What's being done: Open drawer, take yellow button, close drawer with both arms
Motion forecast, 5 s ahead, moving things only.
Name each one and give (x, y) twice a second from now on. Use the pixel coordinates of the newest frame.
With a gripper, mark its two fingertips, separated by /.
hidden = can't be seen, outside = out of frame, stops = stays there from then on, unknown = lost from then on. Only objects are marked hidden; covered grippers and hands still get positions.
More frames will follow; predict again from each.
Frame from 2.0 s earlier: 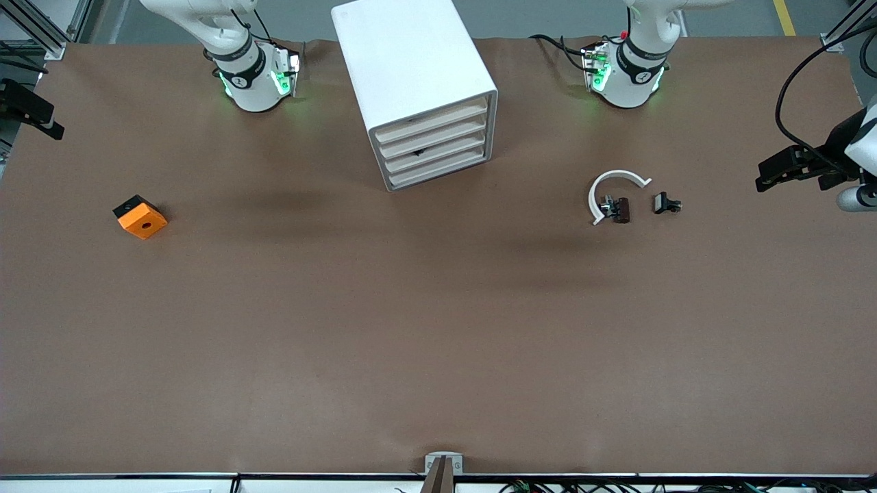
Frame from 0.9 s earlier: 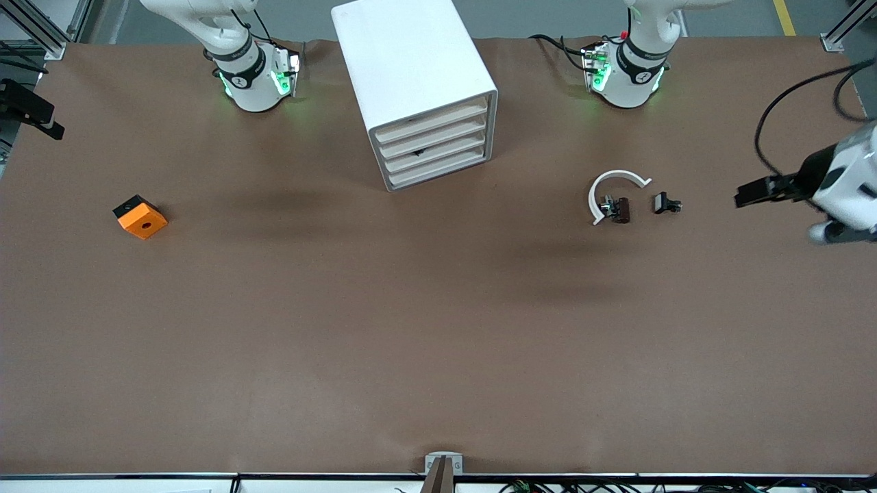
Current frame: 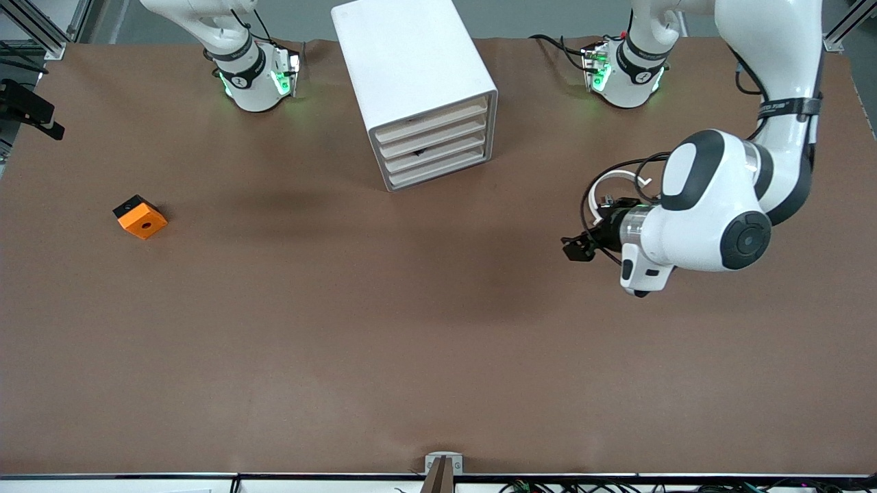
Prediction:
white drawer: (418, 81) (418, 81) (418, 81) (418, 81) (418, 81) (418, 81) (418, 81) (418, 81) (418, 81) (420, 85) (427, 105)
yellow push button with dark body: hidden hidden hidden hidden hidden hidden hidden hidden hidden (421, 108) (429, 126)
robot's left gripper: (563, 241)/(595, 213) (526, 216)/(547, 178) (516, 186)/(523, 156) (494, 157)/(496, 138) (477, 134)/(477, 120) (471, 132)/(470, 122) (464, 125)/(463, 113) (457, 110)/(456, 100) (456, 103)/(456, 101) (458, 106)/(457, 104) (469, 124)/(469, 122)

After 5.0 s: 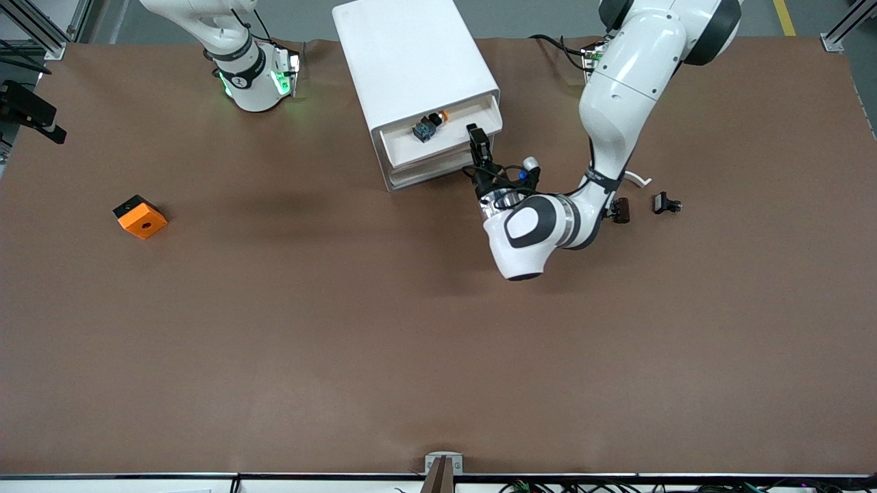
white drawer: (428, 105) (437, 127) (441, 140) stops
yellow push button with dark body: (429, 126) (437, 148) (441, 160) stops
robot's left gripper: (469, 124)/(469, 122) (483, 147)/(483, 144) (491, 158)/(491, 155) (490, 170)/(492, 155) (488, 195)/(502, 164) (509, 232)/(532, 198) (523, 277)/(548, 247) (547, 319)/(574, 292) (571, 346)/(597, 318) (575, 349)/(603, 322) (563, 343)/(593, 318)
robot's right gripper: (1, 139)/(61, 138) outside/(60, 139) (0, 153)/(58, 154) (37, 209)/(89, 210) (61, 206)/(106, 221) (161, 194)/(195, 222) (282, 144)/(313, 179) (347, 108)/(376, 143) (408, 117)/(437, 149) (416, 132)/(449, 158) (420, 151)/(455, 173)

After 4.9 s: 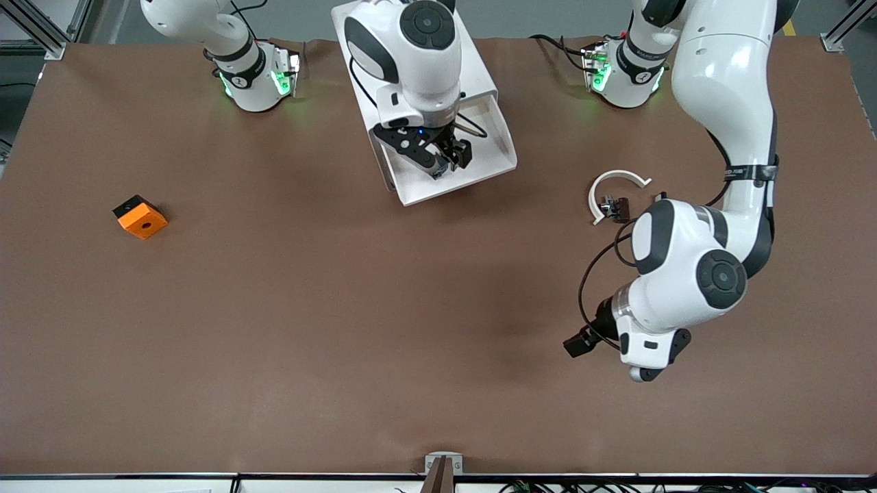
white drawer: (441, 140) (441, 140) (441, 140) (441, 140) (441, 140) (441, 140) (441, 140) (439, 133) (435, 124) (431, 113) (424, 96)
yellow push button with dark body: (441, 160) (441, 160) (441, 160) (444, 162) (439, 165) (312, 212) (186, 259) (135, 286) (125, 301) (116, 315) (126, 317)
robot's left gripper: (568, 345)/(597, 319) (562, 343)/(593, 318) (563, 344)/(594, 319) (559, 342)/(590, 318) (534, 324)/(568, 302) (496, 283)/(534, 267) (472, 235)/(510, 221) (450, 206)/(489, 195) (436, 191)/(476, 182) (421, 173)/(459, 163) (410, 156)/(446, 144)
robot's right gripper: (418, 145)/(453, 167) (421, 157)/(455, 178) (418, 157)/(452, 179) (424, 163)/(445, 177) (425, 167)/(439, 178) (348, 182)/(364, 195) (177, 262)/(196, 271) (102, 305)/(119, 309) (90, 318)/(106, 321) (101, 327)/(118, 328) (112, 327)/(128, 327)

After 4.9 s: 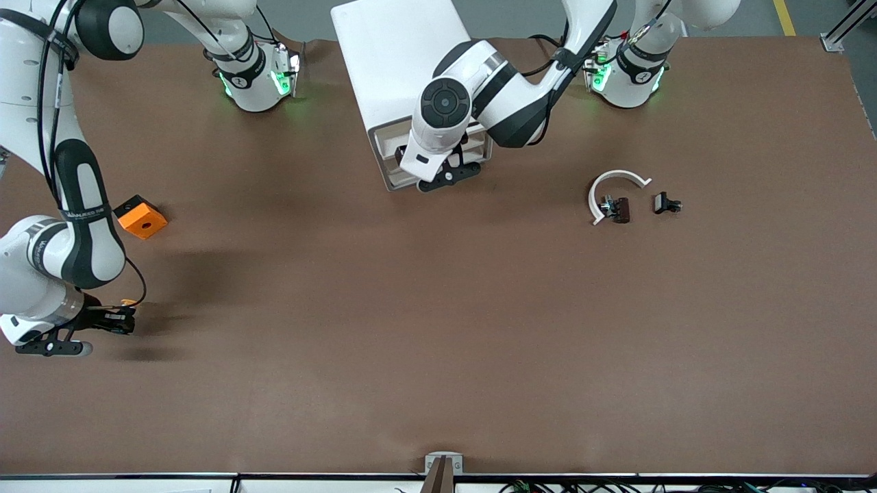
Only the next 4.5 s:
white drawer: (425, 97) (419, 85) stops
robot's left gripper: (410, 158)/(447, 146) (405, 148)/(440, 134) (404, 147)/(439, 132) (421, 182)/(457, 167) (501, 237)/(543, 229) (664, 231)/(711, 228) (724, 202)/(774, 201) (766, 186)/(823, 186) (764, 210)/(821, 208) (767, 204)/(826, 202)
robot's right gripper: (110, 327)/(127, 328) (116, 326)/(136, 327) (95, 327)/(133, 328) (49, 273)/(91, 277) (17, 231)/(66, 236) (30, 229)/(78, 236) (1, 215)/(52, 223) outside/(43, 218) outside/(36, 159) (2, 151)/(59, 156)

